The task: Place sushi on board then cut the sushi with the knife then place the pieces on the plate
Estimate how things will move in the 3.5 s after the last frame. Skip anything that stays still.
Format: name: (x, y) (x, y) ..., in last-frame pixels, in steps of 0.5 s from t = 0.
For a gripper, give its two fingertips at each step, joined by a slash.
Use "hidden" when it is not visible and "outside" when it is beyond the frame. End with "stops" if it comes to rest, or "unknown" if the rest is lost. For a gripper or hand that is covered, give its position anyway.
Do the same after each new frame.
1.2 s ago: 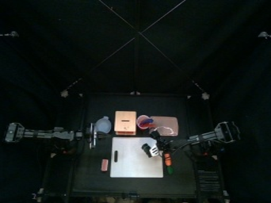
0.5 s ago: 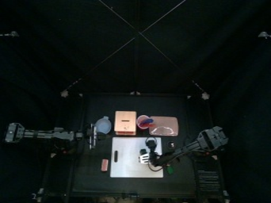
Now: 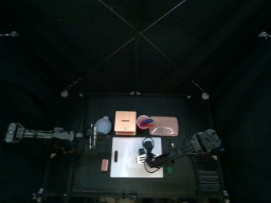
left gripper: (111, 136)/(111, 135) (111, 137)/(111, 135) (111, 137)/(111, 135) (111, 136)/(111, 135) (110, 134)/(110, 133) (109, 132)/(109, 131) stops
right gripper: (139, 158)/(145, 156) (136, 158)/(147, 156) (136, 156)/(148, 153) (138, 149)/(149, 141) (143, 141)/(152, 130) (148, 136)/(151, 125) (145, 135)/(147, 124) (142, 133)/(143, 124)

